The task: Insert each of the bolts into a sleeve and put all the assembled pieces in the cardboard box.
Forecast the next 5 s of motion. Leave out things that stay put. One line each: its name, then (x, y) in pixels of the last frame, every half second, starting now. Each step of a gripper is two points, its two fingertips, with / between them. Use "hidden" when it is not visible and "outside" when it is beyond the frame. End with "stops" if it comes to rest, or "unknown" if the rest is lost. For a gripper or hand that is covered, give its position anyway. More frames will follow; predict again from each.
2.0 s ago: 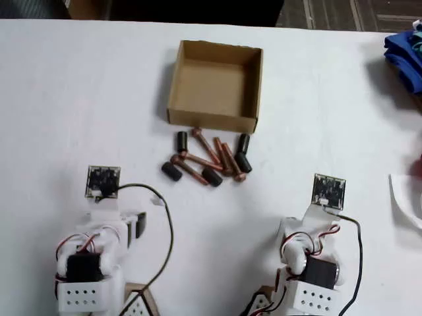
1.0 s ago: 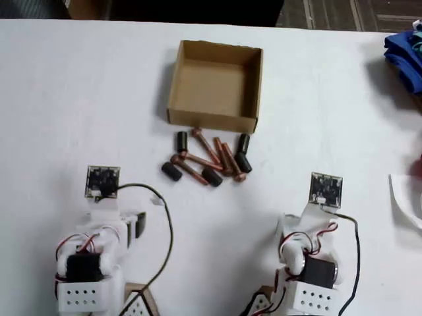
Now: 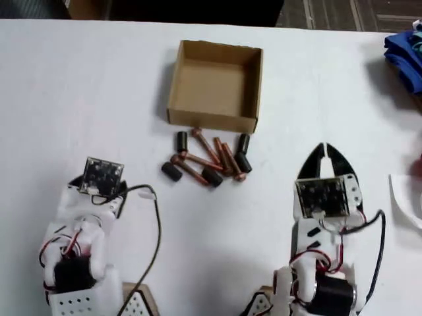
left gripper: (97, 173)/(104, 174) (89, 178)/(96, 179) (92, 172)/(100, 173) (92, 171)/(99, 172) (92, 170)/(99, 171) (92, 169)/(99, 170) (92, 171)/(99, 172) (99, 173)/(106, 176) (105, 180)/(111, 183) (107, 188)/(113, 192) (104, 185)/(110, 188)
right gripper: (322, 143)/(328, 143) (315, 136)/(322, 134) (248, 156)/(255, 153) (245, 155)/(254, 152) (243, 155)/(252, 151) (241, 154)/(251, 150) (241, 154)/(251, 150) (239, 154)/(250, 150) (238, 159)/(252, 154) (239, 164)/(255, 158) (244, 165)/(259, 160)

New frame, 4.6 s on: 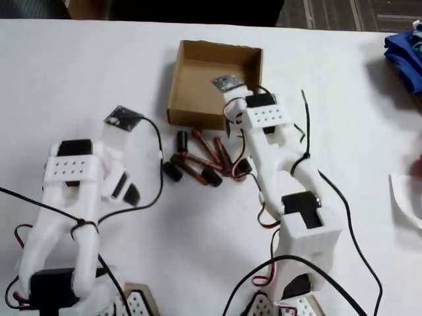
copper bolt: (189, 170) (189, 170) (189, 170) (189, 170) (189, 170) (189, 170) (189, 170) (189, 170) (189, 170) (185, 173) (170, 182)
black sleeve: (243, 163) (250, 163) (256, 163) (260, 163) (260, 163) hidden hidden hidden hidden hidden hidden
black sleeve: (171, 171) (171, 171) (171, 171) (171, 171) (171, 171) (171, 171) (171, 171) (172, 171) (171, 171) (164, 173) (151, 177)
left gripper: (107, 190)/(113, 194) (103, 183)/(109, 186) (99, 177)/(106, 179) (103, 174)/(110, 175) (118, 174)/(125, 177) (141, 171)/(149, 173) (153, 167)/(166, 170) (167, 167)/(187, 166) (173, 173)/(193, 167) (167, 177)/(185, 170) (158, 181)/(173, 180)
right gripper: (239, 165)/(255, 159) (245, 165)/(259, 160) (251, 165)/(264, 161) (254, 165)/(266, 161) (254, 165)/(266, 161) (264, 162)/(276, 159) (271, 165)/(282, 162) (269, 160)/(280, 157) stops

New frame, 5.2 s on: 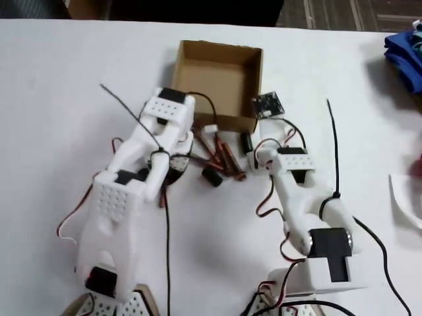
copper bolt: (164, 186) (165, 185) (167, 185) (168, 186) (184, 171) (194, 151) (188, 120) (192, 103) (213, 94) (235, 84) (240, 90)
left gripper: (155, 182)/(167, 184) (157, 180)/(170, 183) (160, 179)/(176, 182) (165, 180)/(173, 182) (180, 164)/(188, 165) (190, 143)/(198, 144) (184, 115)/(192, 115) (187, 102)/(196, 102) (209, 92)/(218, 93) (230, 82)/(240, 84) (235, 88)/(245, 90)
right gripper: (269, 160)/(280, 157) (269, 160)/(280, 157) (269, 160)/(280, 157) (269, 160)/(280, 157) (264, 160)/(275, 157) (256, 161)/(267, 157) (249, 148)/(261, 145) (254, 120)/(266, 118) (250, 123)/(263, 120) (247, 126)/(260, 122) (247, 126)/(260, 122)

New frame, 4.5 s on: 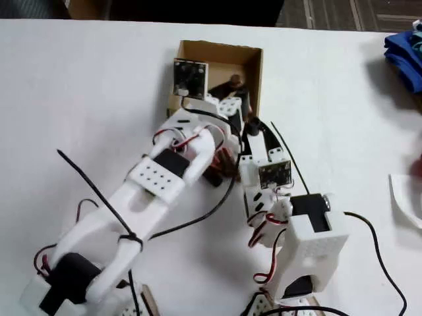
copper bolt: (235, 84) (240, 90) (246, 95) (251, 104) (254, 118) (255, 112) (254, 91) (253, 71) (253, 72) (254, 78) (255, 82)
black sleeve: (253, 126) (253, 126) (253, 126) (253, 126) hidden hidden hidden (253, 72) hidden hidden hidden
left gripper: (230, 82)/(240, 84) (235, 88)/(245, 90) (241, 93)/(251, 95) (246, 102)/(255, 105) (250, 117)/(259, 120) (220, 127)/(232, 129) (169, 134)/(185, 133) (118, 140)/(139, 137) (109, 142)/(131, 139) (112, 143)/(133, 140) (114, 144)/(135, 141)
right gripper: (247, 126)/(260, 122) (247, 126)/(260, 122) (247, 126)/(260, 122) (247, 126)/(260, 122) (248, 126)/(261, 122) (248, 114)/(261, 111) (247, 94)/(260, 92) (246, 74)/(259, 72) (247, 72)/(260, 71) (249, 75)/(261, 75) (249, 81)/(261, 82)

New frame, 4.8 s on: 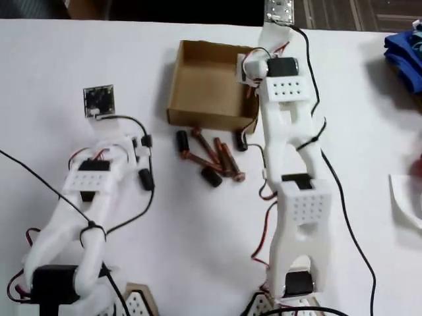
copper bolt: (255, 82) hidden hidden hidden hidden hidden hidden hidden hidden (252, 94) (252, 94)
right gripper: (250, 76)/(262, 77) (247, 89)/(260, 90) (244, 102)/(258, 103) (241, 95)/(258, 95) (251, 101)/(268, 100) (249, 135)/(265, 131) (240, 143)/(257, 140) (234, 143)/(249, 140) (240, 146)/(252, 144) (250, 157)/(261, 154) (255, 167)/(266, 162)

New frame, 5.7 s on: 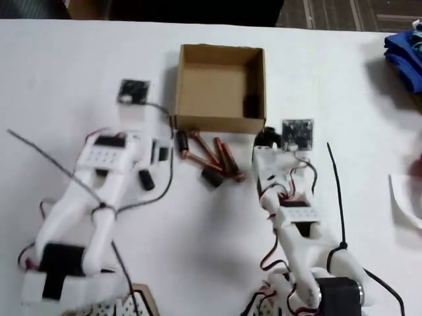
copper bolt: (202, 162) (202, 162) (202, 162) (202, 162) (202, 162) (202, 162) (200, 164) (192, 169) (180, 169) (174, 165) (175, 159)
black sleeve: (212, 176) (212, 176) (212, 176) (212, 176) (211, 177) (211, 178) (209, 182) (201, 207) (195, 232) (193, 239) (193, 239)
left gripper: (134, 153)/(156, 155) (173, 145)/(191, 154) (184, 147)/(204, 153) (187, 152)/(208, 149) (186, 164)/(205, 155) (182, 170)/(201, 158) (179, 166)/(196, 157) (181, 163)/(192, 160) (176, 162)/(184, 163) (172, 158)/(180, 159) (172, 150)/(181, 151)

